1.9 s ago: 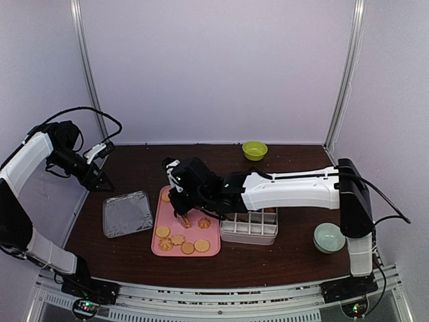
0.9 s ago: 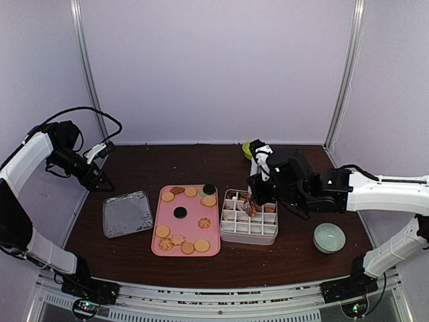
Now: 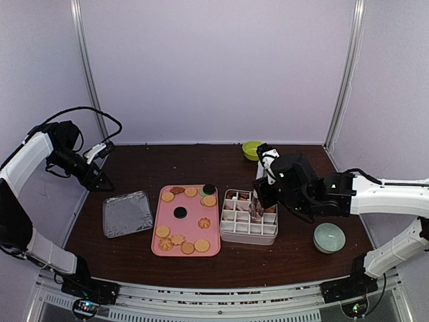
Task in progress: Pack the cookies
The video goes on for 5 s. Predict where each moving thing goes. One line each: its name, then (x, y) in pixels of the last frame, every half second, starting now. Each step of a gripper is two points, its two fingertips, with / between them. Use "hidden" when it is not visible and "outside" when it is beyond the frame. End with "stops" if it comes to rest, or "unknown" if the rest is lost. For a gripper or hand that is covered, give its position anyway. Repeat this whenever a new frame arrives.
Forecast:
white-handled metal tongs: (258, 188) (229, 189) (204, 193) (199, 200) (198, 200) (198, 199) (197, 197) (197, 198) (199, 196) (201, 193) (215, 185)
golden swirl cookie: (204, 223) (204, 223) (204, 223) (204, 223) (204, 223) (205, 223) (205, 223) (205, 223) (207, 221) (209, 218) (220, 210)
robot's right gripper: (254, 183)/(263, 180) (237, 172)/(246, 169) (198, 190)/(206, 185) (190, 193)/(200, 188) (189, 194)/(200, 188) (192, 193)/(202, 187) (188, 189)/(199, 183) (189, 190)/(200, 184) (191, 195)/(201, 188) (192, 195)/(201, 191) (202, 170)/(212, 165)

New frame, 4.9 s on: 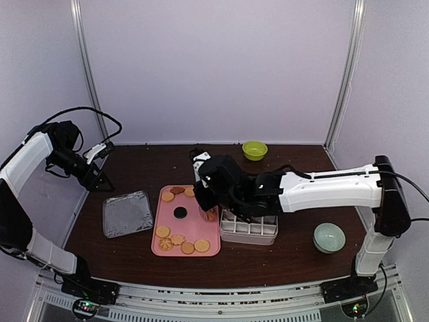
white-handled metal tongs: (202, 191) (246, 177) (270, 193) (271, 195) (268, 191) (241, 184) (230, 176) (245, 170) (258, 168) (264, 168) (265, 168)
golden swirl cookie: (210, 215) (245, 203) (269, 218) (271, 220) (270, 221) hidden (269, 222) stops
robot's right gripper: (196, 185)/(206, 180) (248, 179)/(258, 174) (268, 189)/(278, 185) (266, 189)/(277, 185) (264, 183)/(276, 179) (238, 172)/(247, 168) (208, 182)/(216, 178) (249, 168)/(258, 165) (267, 172)/(277, 170) (276, 171)/(285, 170) (280, 161)/(289, 162)

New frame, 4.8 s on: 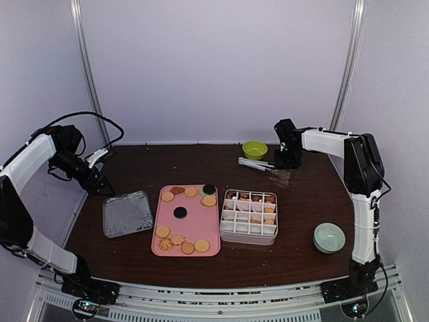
white-handled metal tongs: (265, 168) (265, 168) (263, 170) (264, 171) (264, 173) (264, 174) (263, 178) (263, 178) (267, 176) (270, 171) (238, 147)
robot's left gripper: (106, 186)/(114, 194) (106, 185)/(114, 193) (106, 182)/(113, 191) (106, 182)/(114, 191) (106, 183)/(114, 191) (107, 182)/(114, 191) (107, 182)/(114, 191) (107, 182)/(114, 191) (107, 182)/(114, 191) (107, 182)/(114, 191) (112, 170)/(117, 177)
robot's right gripper: (279, 166)/(288, 167) (278, 168)/(287, 168) (277, 177)/(284, 177) (270, 169)/(277, 170) (278, 150)/(285, 151) (282, 179)/(288, 180) (276, 175)/(284, 178) (265, 176)/(275, 184) (263, 178)/(265, 181) (264, 174)/(264, 174) (235, 149)/(235, 149)

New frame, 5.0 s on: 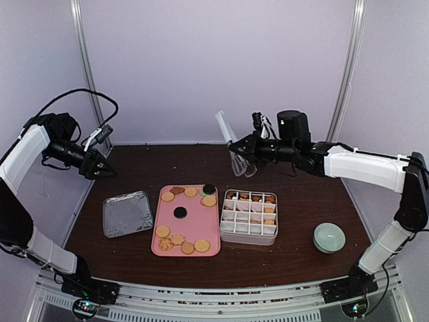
white-handled metal tongs: (235, 145) (187, 125) (163, 116) (142, 108) (136, 109) (136, 118) (147, 140) (154, 157) (157, 163) (159, 170) (164, 181)
robot's left gripper: (113, 169)/(117, 175) (125, 157)/(120, 161) (132, 153)/(124, 156) (138, 144)/(132, 147) (139, 147)/(135, 148) (137, 152)/(137, 152) (138, 191)/(138, 191) (135, 201)/(135, 201) (134, 205)/(134, 205) (134, 206)/(134, 206) (133, 188)/(130, 208)
robot's right gripper: (230, 148)/(230, 148) (154, 116)/(154, 116) (139, 119)/(139, 119) (136, 116)/(136, 116) (133, 118)/(133, 118) (137, 135)/(144, 139) (163, 130)/(170, 129) (153, 150)/(158, 145) (154, 155)/(158, 152) (154, 157)/(156, 155) (167, 180)/(171, 178)

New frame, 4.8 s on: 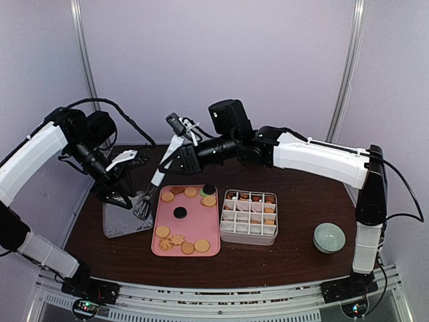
white-handled metal tongs: (160, 176) (171, 188) (175, 205) (176, 214) (176, 217) (176, 218) (176, 211) (200, 193) (230, 184) (237, 194) (238, 197)
flower-shaped tan cookie: (178, 240) (178, 240) (178, 240) (178, 240) (178, 240) (178, 239) (179, 232) (197, 215) (220, 208) (227, 219) (227, 222)
robot's left gripper: (135, 196)/(131, 208) (119, 177)/(123, 197) (111, 180)/(118, 197) (112, 181)/(119, 198) (113, 182)/(120, 197) (113, 182)/(120, 197) (114, 182)/(120, 197) (114, 182)/(120, 197) (117, 186)/(123, 199) (121, 184)/(126, 195) (121, 184)/(127, 195)
robot's right gripper: (159, 170)/(162, 168) (168, 186)/(172, 183) (164, 204)/(169, 198) (171, 217)/(177, 211) (172, 219)/(180, 211) (172, 223)/(180, 213) (172, 211)/(177, 206) (184, 196)/(189, 191) (228, 189)/(234, 185) (233, 196)/(239, 192) (235, 198)/(241, 194)

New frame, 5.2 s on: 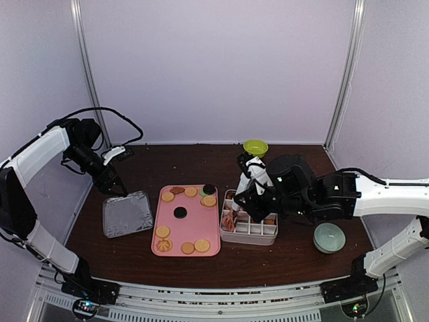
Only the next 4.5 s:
white-handled metal tongs: (239, 198) (240, 198) (236, 191) (217, 185) (163, 207) (157, 211) (157, 209) (157, 209) (155, 212) (156, 217)
round tan biscuit: (163, 231) (163, 231) (163, 231) (163, 231) (163, 231) (163, 231) (163, 231) (163, 231) (164, 240) (164, 245)
robot's left gripper: (121, 184)/(127, 195) (121, 184)/(127, 195) (121, 182)/(126, 194) (113, 180)/(120, 191) (106, 187)/(113, 198) (106, 198)/(112, 211) (105, 199)/(112, 213) (105, 200)/(112, 212) (103, 201)/(110, 215) (101, 202)/(109, 216)
robot's right gripper: (235, 198)/(241, 194) (236, 197)/(242, 194) (236, 197)/(244, 192) (211, 183)/(219, 178) (157, 211)/(163, 206) (152, 210)/(160, 203) (154, 206)/(164, 199) (154, 206)/(162, 201) (151, 211)/(158, 206) (151, 215)/(160, 209)

